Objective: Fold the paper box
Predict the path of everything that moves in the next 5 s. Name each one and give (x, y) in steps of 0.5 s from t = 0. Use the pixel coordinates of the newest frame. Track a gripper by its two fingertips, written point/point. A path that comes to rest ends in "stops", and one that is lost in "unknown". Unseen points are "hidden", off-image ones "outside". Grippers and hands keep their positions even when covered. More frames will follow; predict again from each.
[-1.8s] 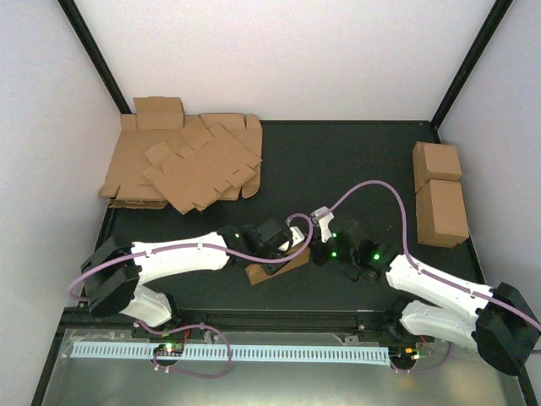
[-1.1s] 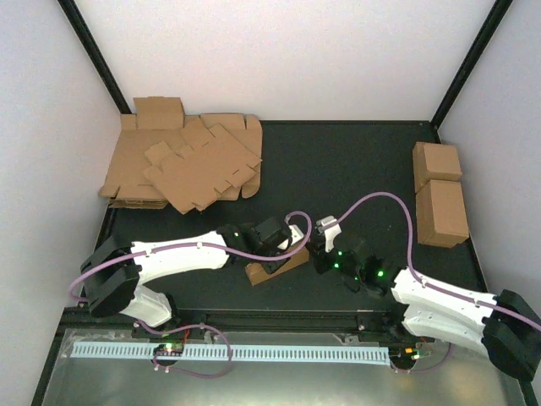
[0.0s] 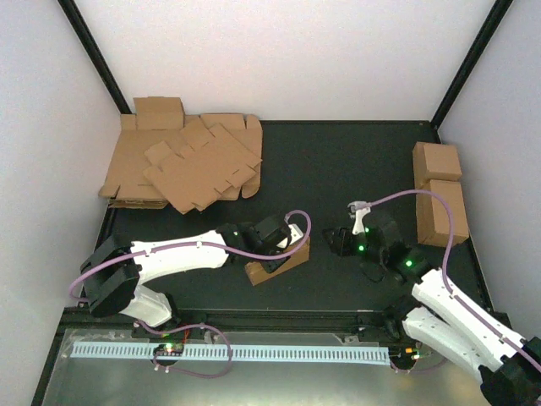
robot's right gripper: (323, 232)/(338, 232) (324, 223)/(328, 224) (312, 229)/(312, 230) (306, 230)/(306, 230) (305, 227)/(305, 227) (305, 231)/(305, 231) (310, 233)/(311, 233) (309, 239)/(309, 239) (314, 231)/(320, 231) (309, 241)/(318, 234) (306, 242)/(312, 237)

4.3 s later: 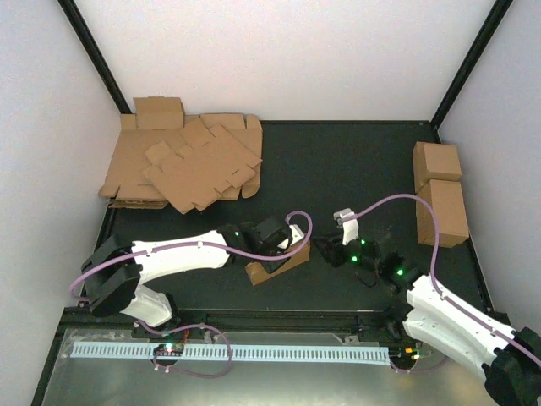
robot's left gripper: (276, 245)/(285, 258) (276, 245)/(285, 258) (276, 245)/(285, 258) (276, 245)/(285, 258) (276, 245)/(285, 258) (275, 245)/(285, 258) (275, 244)/(285, 259) (269, 245)/(283, 265) stops
robot's right gripper: (313, 241)/(324, 235) (305, 245)/(312, 238) (305, 241)/(311, 236) (307, 240)/(307, 239) (306, 240)/(306, 240) (306, 246)/(317, 239) (307, 235)/(326, 226) (308, 226)/(327, 222) (310, 222)/(319, 222) (304, 234)/(305, 235) (301, 242)/(301, 242)

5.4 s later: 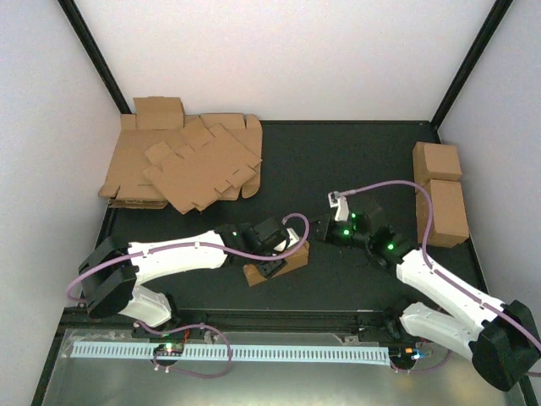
robot's right gripper: (303, 225)/(303, 226) (303, 238)/(303, 238) (305, 237)/(305, 238) (303, 238)/(303, 238) (305, 235)/(305, 235) (305, 236)/(307, 235) (298, 244)/(298, 243) (306, 234)/(308, 234) (304, 240)/(308, 240) (303, 242)/(307, 242) (300, 243)/(305, 244)

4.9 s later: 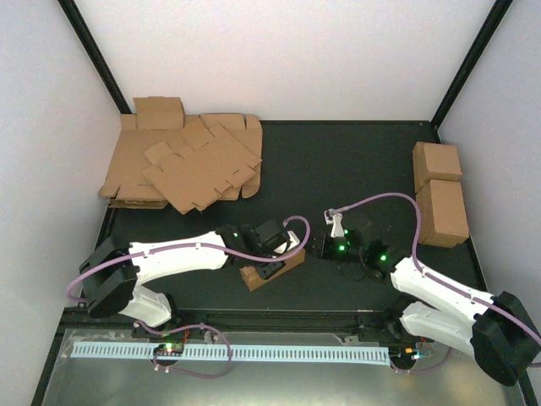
robot's left gripper: (269, 252)/(279, 267) (269, 252)/(279, 267) (270, 252)/(279, 267) (270, 252)/(280, 266) (270, 252)/(280, 266) (271, 252)/(281, 266) (271, 252)/(281, 266) (271, 252)/(281, 266) (266, 245)/(285, 271) (250, 247)/(265, 258) (245, 270)/(245, 270)

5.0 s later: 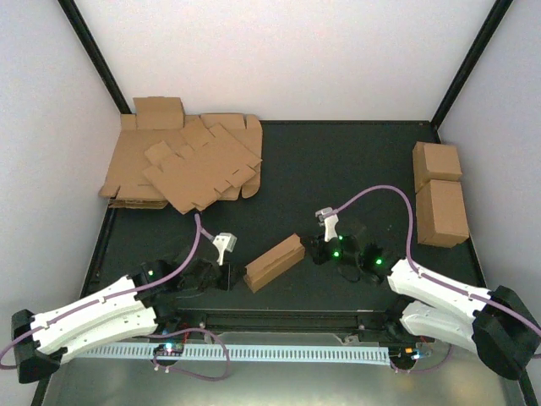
robot's left gripper: (245, 270)/(245, 270) (253, 270)/(253, 270) (255, 274)/(255, 274) (258, 280)/(259, 280) (257, 275)/(257, 275) (256, 279)/(256, 279) (255, 276)/(255, 276) (255, 278)/(255, 278) (259, 258)/(267, 260) (275, 233)/(292, 239) (272, 233)/(289, 238)
robot's right gripper: (301, 240)/(304, 239) (301, 241)/(304, 240) (300, 241)/(303, 240) (299, 240)/(302, 239) (298, 239)/(301, 238) (298, 240)/(301, 239) (298, 240)/(301, 239) (295, 237)/(304, 233) (298, 231)/(309, 228) (307, 245)/(315, 240) (304, 245)/(310, 239)

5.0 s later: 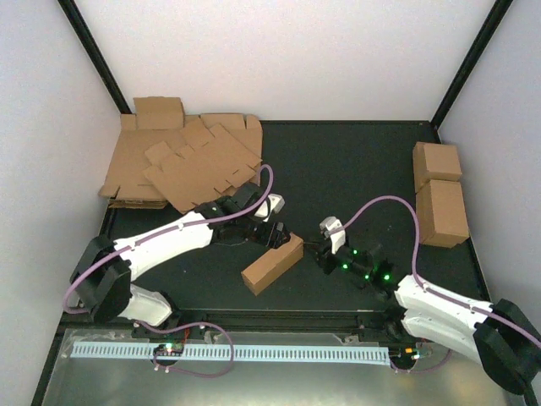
robot's left gripper: (272, 233)/(289, 238) (279, 233)/(295, 238) (283, 236)/(297, 239) (286, 237)/(297, 240) (288, 236)/(298, 239) (289, 235)/(299, 238) (289, 237)/(298, 240) stops
robot's right gripper: (304, 245)/(310, 239) (303, 245)/(308, 240) (302, 245)/(306, 240) (302, 244)/(305, 241) (304, 241)/(305, 240) (304, 243)/(309, 238) (301, 233)/(306, 229) (302, 239)/(305, 236) (304, 238)/(306, 236) (302, 236)/(304, 235) (301, 228)/(304, 226)

